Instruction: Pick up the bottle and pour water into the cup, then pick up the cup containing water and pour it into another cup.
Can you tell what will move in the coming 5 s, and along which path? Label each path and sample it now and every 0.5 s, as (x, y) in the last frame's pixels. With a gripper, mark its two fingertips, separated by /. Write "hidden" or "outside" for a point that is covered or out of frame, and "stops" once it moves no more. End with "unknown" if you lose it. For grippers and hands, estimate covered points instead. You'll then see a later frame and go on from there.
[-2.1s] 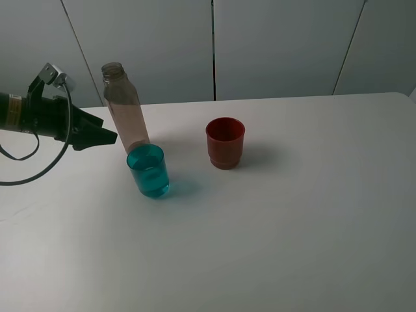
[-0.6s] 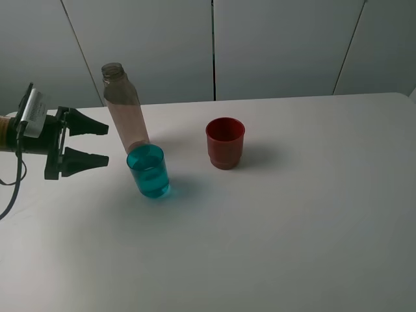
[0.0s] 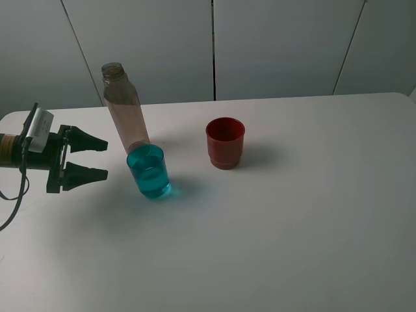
black two-finger gripper: (108, 145)/(108, 175) (116, 148)/(114, 179) (127, 155)/(124, 188) (133, 155)/(130, 189) (139, 157)/(136, 192) (147, 155)/(146, 191) (154, 153)/(153, 188) (158, 151)/(158, 185) (161, 151)/(162, 184) (161, 152)/(164, 182) (160, 152)/(164, 180)

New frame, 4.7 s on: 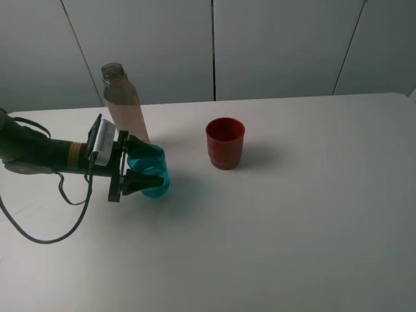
teal translucent cup: (149, 171) (149, 170) (162, 160) (165, 151) (169, 142) (172, 133) (177, 121) (175, 101) (182, 84) stops
black two-finger gripper: (160, 153)/(164, 181) (161, 151)/(164, 179) (170, 142)/(177, 164) (172, 133)/(181, 154) (174, 124)/(185, 143) (176, 115)/(190, 133) (181, 102)/(196, 120) (179, 82)/(197, 100) (185, 66)/(205, 85) (187, 66)/(206, 87) (188, 68)/(206, 90)

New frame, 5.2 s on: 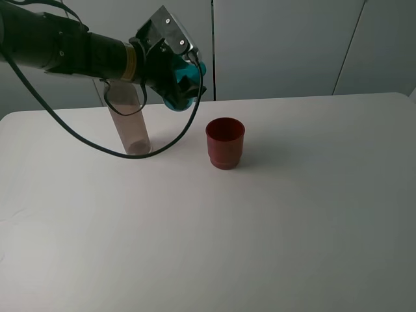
teal translucent cup: (184, 83) (185, 82) (188, 82) (192, 86) (194, 88) (197, 87) (201, 89) stops
black two-finger gripper: (188, 67)/(206, 90) (191, 67)/(207, 92) (195, 69)/(209, 96) (199, 75)/(214, 103) (202, 76)/(213, 108) (205, 74)/(213, 107) (210, 75)/(216, 108) (212, 75)/(216, 109) (212, 75)/(215, 109) stops

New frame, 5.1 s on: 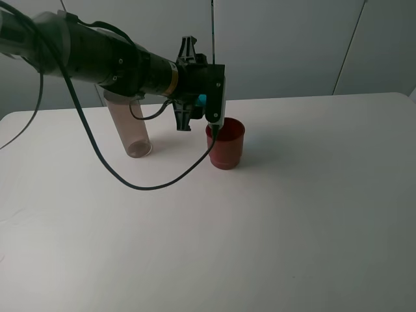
teal translucent cup: (202, 88) (202, 88) (202, 87) (202, 86) (204, 86) (206, 86) (207, 84) (208, 83) (207, 81) (210, 84) (216, 92)
black two-finger gripper: (214, 75)/(212, 109) (215, 75)/(211, 109) (216, 75)/(211, 108) (218, 74)/(209, 107) (219, 75)/(209, 107) (223, 75)/(209, 105) (226, 75)/(209, 103) (229, 75)/(208, 101) (228, 75)/(206, 99) (231, 75)/(211, 102) (232, 76)/(222, 109)

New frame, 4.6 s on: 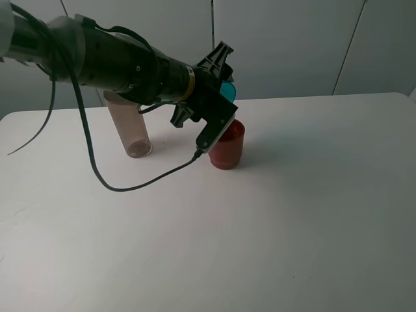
teal translucent cup: (211, 84) (217, 94) (223, 103) (225, 120) (222, 148) (220, 163) (218, 173) (215, 178) stops
black two-finger gripper: (231, 75)/(213, 103) (232, 76)/(224, 111) (232, 77)/(236, 118) (231, 91)/(241, 135) (227, 121)/(235, 164) (225, 137)/(230, 179) (225, 148)/(227, 190) (224, 155)/(224, 196) (226, 156)/(223, 197) (235, 156)/(224, 192) (235, 143)/(225, 177)

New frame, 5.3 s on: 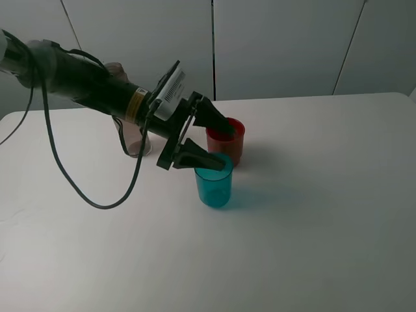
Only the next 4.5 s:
black two-finger gripper: (235, 131)/(225, 166) (218, 30)/(226, 72) outside outside outside outside outside outside outside outside

